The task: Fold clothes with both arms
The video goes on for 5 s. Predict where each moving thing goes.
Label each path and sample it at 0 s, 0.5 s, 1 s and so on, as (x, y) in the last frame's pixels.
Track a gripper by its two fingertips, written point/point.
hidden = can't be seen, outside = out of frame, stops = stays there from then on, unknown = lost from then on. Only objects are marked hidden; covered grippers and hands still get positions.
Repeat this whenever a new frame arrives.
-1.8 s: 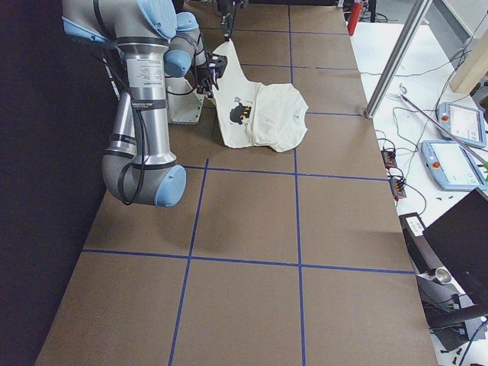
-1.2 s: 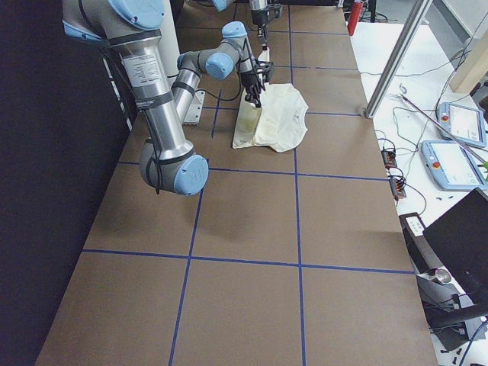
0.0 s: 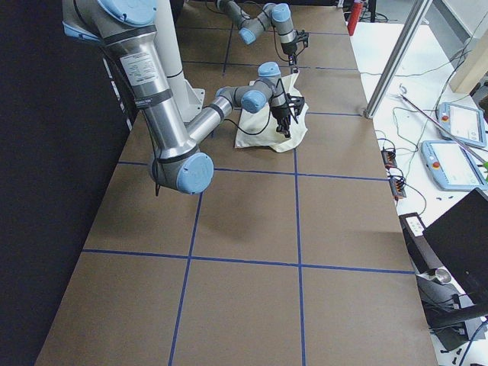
robot's left gripper: (296, 73)/(296, 73) (298, 77)/(298, 78) (296, 78)/(295, 81) (283, 68)/(279, 75) (257, 74)/(254, 80) (250, 80)/(248, 85) (250, 81)/(248, 85) (252, 81)/(251, 85) (253, 81)/(252, 85) (253, 84)/(252, 87) (253, 85)/(253, 86)
robot's right gripper: (288, 137)/(288, 137) (286, 143)/(286, 144) (288, 146)/(287, 149) (290, 133)/(288, 145) stops

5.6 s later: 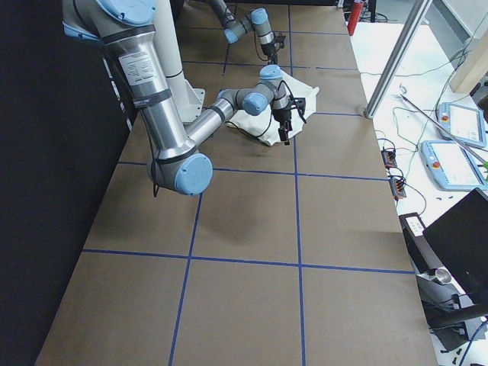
cream T-shirt: (274, 107) (286, 105) (297, 103) (300, 103) (300, 103) (300, 103) (300, 103) (300, 103) (297, 105) (295, 107) (292, 109)
robot's left gripper: (278, 74)/(278, 74) (313, 76)/(312, 76) (327, 77)/(327, 78) (327, 61)/(324, 70) (323, 56)/(318, 65) stops
robot's right gripper: (290, 132)/(288, 145) (290, 131)/(288, 144) (289, 127)/(287, 140) (287, 118)/(284, 133) (285, 117)/(282, 126) (286, 120)/(283, 128) (286, 121)/(283, 128) (284, 122)/(281, 128) (283, 125)/(282, 126) (279, 124)/(279, 124) (269, 127)/(269, 127)

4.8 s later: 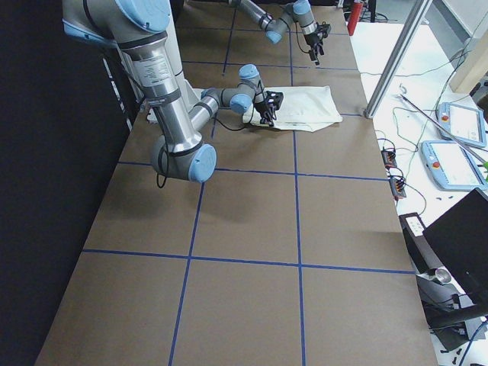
cream T-shirt: (293, 108) (290, 110) (288, 111) (287, 111) stops
robot's right gripper: (272, 126)/(272, 126) (265, 128)/(265, 129) (259, 120)/(259, 129) (246, 117)/(250, 125) (241, 117)/(245, 122) (240, 117)/(243, 122) (242, 119)/(242, 119) (244, 119)/(244, 119) (241, 129)/(241, 129) (238, 124)/(239, 131) (254, 112)/(255, 125)

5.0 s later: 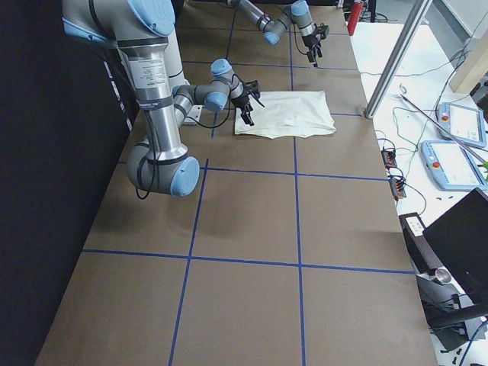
robot's left gripper: (320, 59)/(316, 68) (320, 59)/(315, 68) (320, 60)/(315, 69) (319, 60)/(314, 69) (318, 61)/(314, 70) (308, 69)/(305, 76) (277, 78)/(276, 81) (248, 85)/(249, 88) (239, 92)/(242, 94) (238, 93)/(240, 95) (234, 94)/(237, 97)
robot's right gripper: (252, 112)/(253, 125) (279, 115)/(281, 127) (287, 120)/(289, 131) (285, 127)/(288, 137) (290, 134)/(295, 142) (286, 119)/(289, 132) (275, 106)/(272, 123) (267, 105)/(261, 122) stops

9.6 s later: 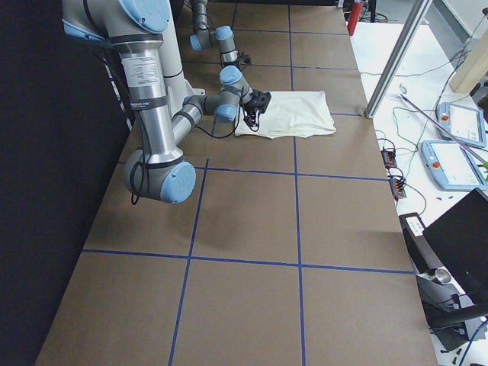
cream T-shirt: (285, 114) (285, 114) (285, 114) (285, 114) (285, 114) (285, 114) (286, 114) (284, 113) (277, 109) (273, 108) (272, 108)
robot's left gripper: (240, 96)/(240, 96) (240, 96)/(240, 96) (242, 95)/(242, 95) (242, 95)/(242, 95) (242, 95)/(242, 95) (242, 95)/(242, 95) (242, 95)/(242, 95) (241, 95)/(241, 95) (241, 80)/(241, 80) (231, 56)/(231, 56) (248, 58)/(248, 58)
robot's right gripper: (264, 110)/(257, 126) (256, 113)/(247, 125) (247, 114)/(236, 124) (245, 120)/(234, 128) (246, 125)/(236, 133) (248, 125)/(239, 132) (251, 124)/(243, 130) (249, 125)/(248, 125) (247, 112)/(246, 112) (232, 97)/(231, 97) (243, 98)/(243, 99)

